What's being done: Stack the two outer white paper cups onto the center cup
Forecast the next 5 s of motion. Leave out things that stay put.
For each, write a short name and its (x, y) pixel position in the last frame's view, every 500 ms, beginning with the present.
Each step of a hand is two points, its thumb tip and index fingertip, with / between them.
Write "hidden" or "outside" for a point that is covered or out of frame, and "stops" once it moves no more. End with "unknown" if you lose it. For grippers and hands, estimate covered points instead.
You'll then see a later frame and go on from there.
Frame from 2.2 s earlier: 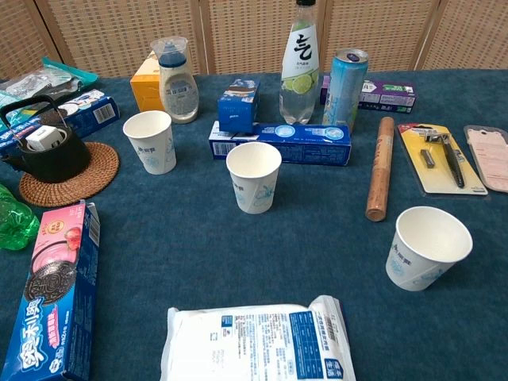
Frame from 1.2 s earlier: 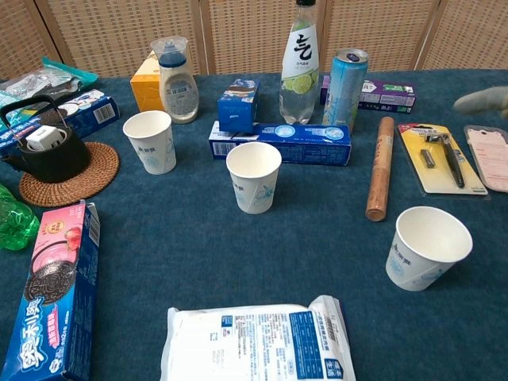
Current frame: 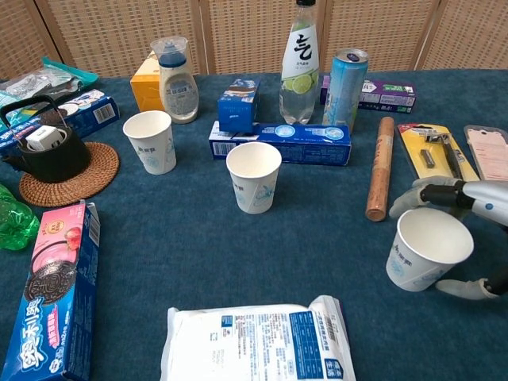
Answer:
white paper cup: (428, 249) (427, 247) (374, 170) (296, 122) (254, 120) (245, 128) (254, 140) (252, 162) (253, 172) stops
right robot hand: (437, 285)/(391, 213) (431, 271)/(395, 218) (377, 192)/(346, 134) (298, 140)/(272, 82) (256, 136)/(232, 83) (248, 141)/(225, 92) (258, 150)/(233, 97) (262, 158)/(224, 86) (310, 134)/(274, 54) (416, 92)/(403, 11) (484, 68)/(500, 0)

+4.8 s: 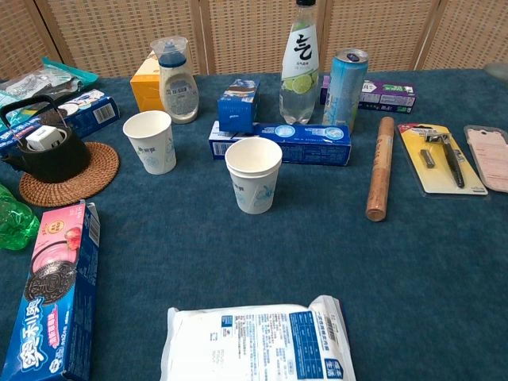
white paper cup: (152, 142) (152, 142) (152, 142) (152, 142) (152, 142) (152, 142) (152, 142) (152, 142) (155, 140) (151, 137) (151, 118)
left robot hand: outside outside outside outside (18, 125)/(59, 59) (92, 148)/(124, 88) (136, 160)/(162, 105) (150, 154)/(174, 102) (153, 154)/(176, 105) (150, 148)/(172, 99) (151, 130)/(175, 77)

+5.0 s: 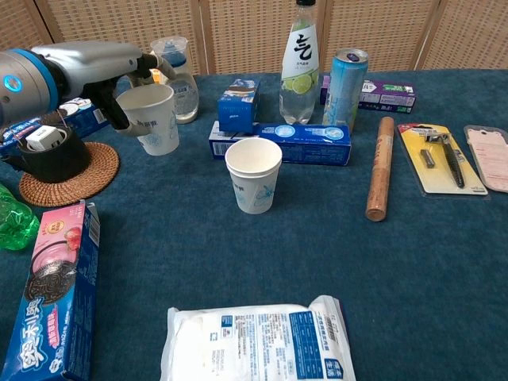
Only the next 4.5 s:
white paper cup: (151, 118) (185, 83) (238, 100) (253, 115) (254, 136) (256, 162) (253, 167) stops
left robot hand: (151, 130)/(175, 77) (182, 96)/(211, 32) (236, 113)/(263, 50) (251, 130)/(278, 68) (251, 145)/(281, 84) (246, 150)/(279, 81) (211, 116)/(243, 41) (127, 79)/(147, 0) outside outside

